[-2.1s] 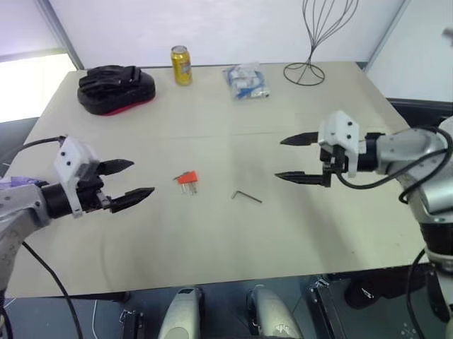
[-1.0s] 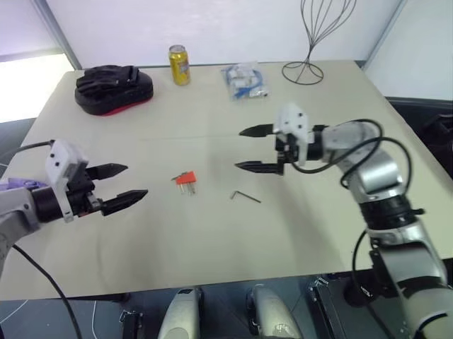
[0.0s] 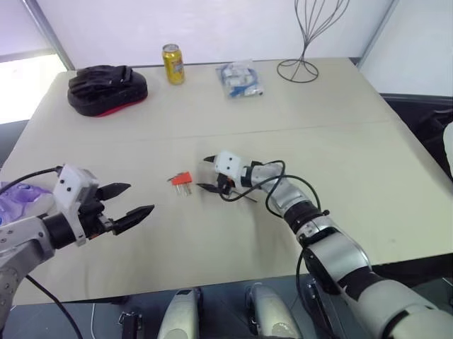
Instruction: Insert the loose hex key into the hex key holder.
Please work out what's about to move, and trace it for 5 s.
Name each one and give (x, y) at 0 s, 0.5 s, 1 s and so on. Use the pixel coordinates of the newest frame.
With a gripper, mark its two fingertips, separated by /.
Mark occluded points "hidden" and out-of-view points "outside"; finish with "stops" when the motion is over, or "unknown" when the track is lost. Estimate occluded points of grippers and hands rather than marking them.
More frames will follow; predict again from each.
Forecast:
orange hex key holder with keys: (181, 182) (179, 182) (175, 183) (174, 184) (172, 185) (166, 186) (176, 162) (182, 148) (184, 145) (186, 143) (189, 142)
left gripper: (131, 185)/(154, 206) (126, 186)/(151, 206) (121, 187)/(146, 207) (121, 187)/(147, 207) (122, 188)/(148, 207) (120, 190)/(148, 208) (137, 160)/(162, 181) (158, 140)/(179, 161) (177, 132)/(195, 153) (185, 129)/(202, 149) (188, 127)/(202, 147)
right gripper: (203, 160)/(196, 184) (194, 164)/(187, 189) (186, 167)/(179, 192) (185, 168)/(178, 192) (184, 170)/(177, 192) (174, 181)/(171, 189) (184, 153)/(185, 165) (190, 137)/(193, 153) (192, 133)/(196, 149) (194, 130)/(198, 147) (197, 130)/(201, 147)

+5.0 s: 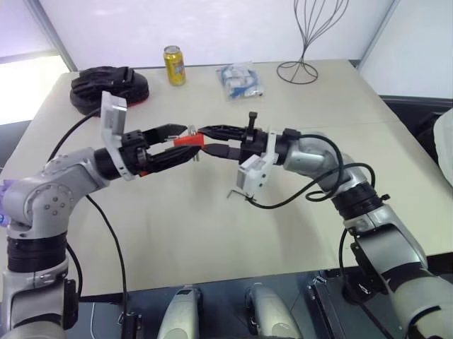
orange hex key holder with keys: (189, 142) (189, 141) (190, 142) (190, 146) (190, 148) (187, 143) (187, 143) (186, 140) (192, 126) (196, 116) (198, 114)
L-shaped metal hex key: (241, 195) (241, 195) (241, 195) (241, 195) (241, 195) (241, 195) (242, 191) (247, 148) (244, 58) (210, 59) (205, 65)
left gripper: (188, 127)/(202, 147) (185, 134)/(199, 145) (191, 138)/(196, 143) (192, 141)/(197, 145) (191, 144)/(196, 148) (189, 140)/(194, 144) (187, 141)/(192, 145) (188, 137)/(193, 141) (192, 123)/(197, 126) (197, 114)/(202, 117) (198, 111)/(203, 114)
right gripper: (197, 130)/(201, 147) (198, 129)/(201, 145) (198, 129)/(201, 145) (205, 122)/(207, 161) (238, 149)/(234, 182) (234, 178)/(228, 201) (233, 184)/(230, 188) (242, 138)/(239, 140) (245, 38)/(240, 40) (211, 35)/(205, 37) (204, 42)/(198, 44)

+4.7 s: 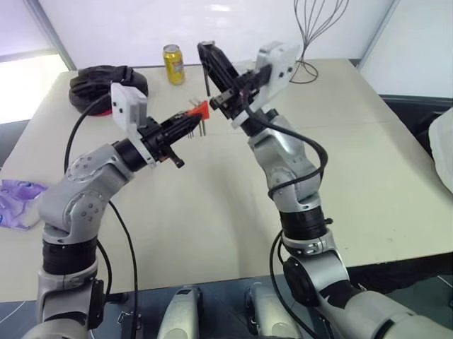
orange hex key holder with keys: (197, 114) (199, 113) (201, 111) (202, 110) (203, 110) (203, 110) (202, 109) (201, 109) (202, 109) (201, 105) (202, 104)
L-shaped metal hex key: (206, 66) (204, 64) (203, 66) (204, 67) (207, 66) (207, 65) (205, 64) (202, 62) (204, 64) (205, 65) (209, 95)
left gripper: (197, 112)/(202, 115) (199, 111)/(204, 114) (201, 109)/(206, 112) (202, 108)/(207, 111) (202, 107)/(207, 110) (202, 107)/(207, 110) (201, 107)/(206, 110) (200, 107)/(205, 110) (201, 107)/(206, 109) (201, 103)/(206, 106) (201, 102)/(206, 105)
right gripper: (206, 43)/(200, 45) (203, 41)/(197, 43) (202, 43)/(195, 45) (204, 44)/(197, 46) (208, 43)/(202, 45) (208, 42)/(201, 44) (205, 40)/(198, 42) (202, 38)/(195, 40) (202, 40)/(196, 42) (204, 41)/(198, 43) (204, 48)/(173, 73)

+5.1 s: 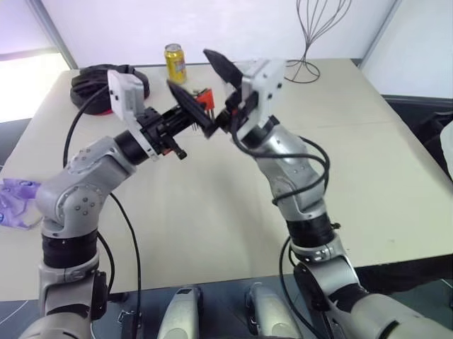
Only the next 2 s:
orange hex key holder with keys: (202, 104) (228, 138) (256, 180) (258, 189) (257, 189)
L-shaped metal hex key: (210, 102) (235, 139) (263, 182) (263, 192) (262, 192)
left gripper: (201, 102)/(206, 105) (226, 135)/(231, 137) (255, 175)/(260, 178) (242, 175)/(260, 180) (212, 156)/(229, 172)
right gripper: (204, 49)/(167, 81) (267, 132)/(244, 162) (290, 143)/(269, 174) (291, 141)/(270, 174) (302, 157)/(288, 191)

